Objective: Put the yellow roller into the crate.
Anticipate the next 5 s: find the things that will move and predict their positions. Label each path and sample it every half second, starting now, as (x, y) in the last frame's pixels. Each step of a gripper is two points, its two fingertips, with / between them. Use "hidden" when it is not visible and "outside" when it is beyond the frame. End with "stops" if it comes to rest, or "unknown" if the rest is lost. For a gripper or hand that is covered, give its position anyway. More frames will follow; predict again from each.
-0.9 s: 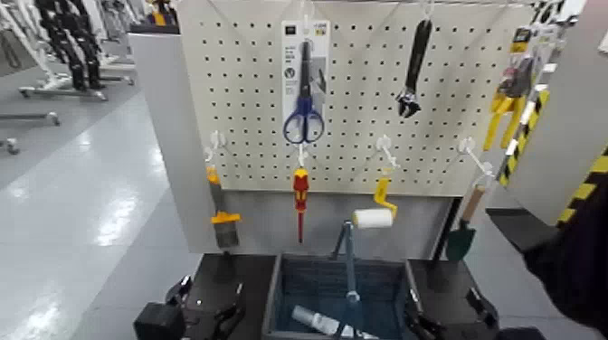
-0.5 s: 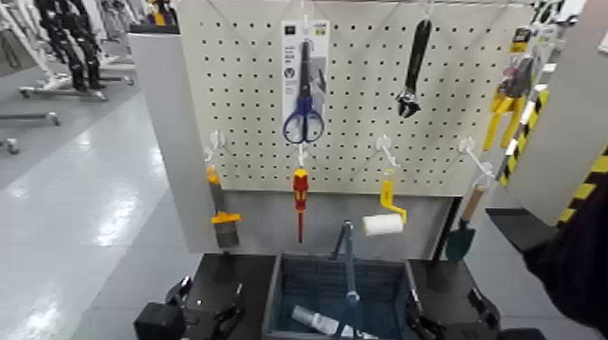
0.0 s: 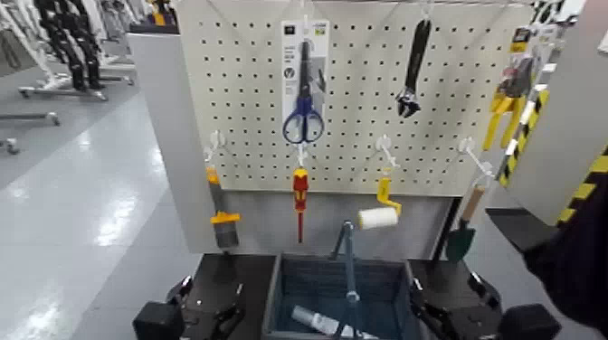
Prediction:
left gripper: (188, 278)/(240, 285) (189, 278)/(240, 285) (191, 276)/(242, 284) (194, 274)/(245, 283) stops
right gripper: (415, 279)/(472, 274) (417, 257)/(468, 241) (412, 237)/(456, 219) (401, 222)/(439, 200) (389, 215)/(423, 191) (379, 209)/(408, 185) (372, 202)/(399, 184) (370, 193)/(392, 185) (373, 188)/(388, 185) (376, 187)/(390, 184) (382, 189)/(396, 186)

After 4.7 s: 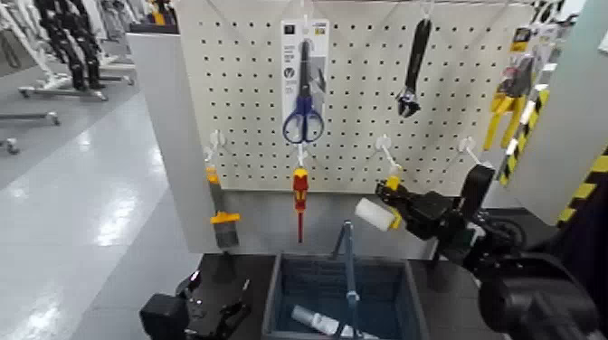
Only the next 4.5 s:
yellow paint roller: (384, 204) (391, 207) (401, 213) (406, 236) (393, 264) (382, 290) (378, 317) (377, 329) stops
right gripper: (377, 187)/(391, 184) (385, 191)/(399, 187) (397, 198)/(410, 193) (403, 220)/(416, 215) (389, 247)/(403, 241) (381, 260)/(397, 252) (380, 266)/(400, 255) (391, 270)/(421, 259) (408, 271)/(454, 263) (423, 273)/(480, 267)

